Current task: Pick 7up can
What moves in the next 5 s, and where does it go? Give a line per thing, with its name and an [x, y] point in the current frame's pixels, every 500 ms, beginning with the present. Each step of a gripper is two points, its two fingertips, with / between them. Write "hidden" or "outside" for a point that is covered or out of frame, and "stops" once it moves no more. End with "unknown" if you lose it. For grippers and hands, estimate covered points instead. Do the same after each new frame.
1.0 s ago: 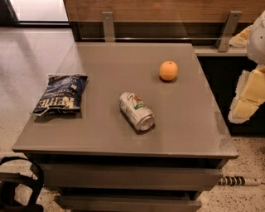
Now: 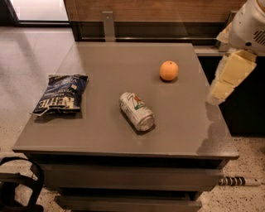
robot gripper: [212, 102]/[218, 38] [175, 85]/[198, 42] [147, 78]/[186, 47] [128, 76]/[178, 52] [124, 80]/[175, 55] [123, 96]/[175, 67] [123, 104]/[175, 75] [120, 108]/[172, 81] [113, 113]/[166, 86] [109, 116]/[161, 91] [108, 121]/[153, 97]

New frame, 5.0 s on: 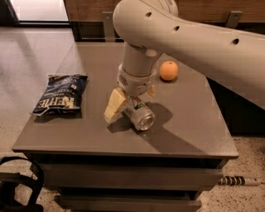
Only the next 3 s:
silver 7up can: [137, 112] [136, 113] [136, 113] [137, 112] [144, 107] [154, 95] [160, 85]
robot gripper: [108, 121]/[153, 97] [118, 118]/[147, 102] [123, 118]/[144, 104] [123, 116]/[145, 103] [129, 111]/[149, 98] [138, 98]/[155, 86] [144, 88]/[159, 77]

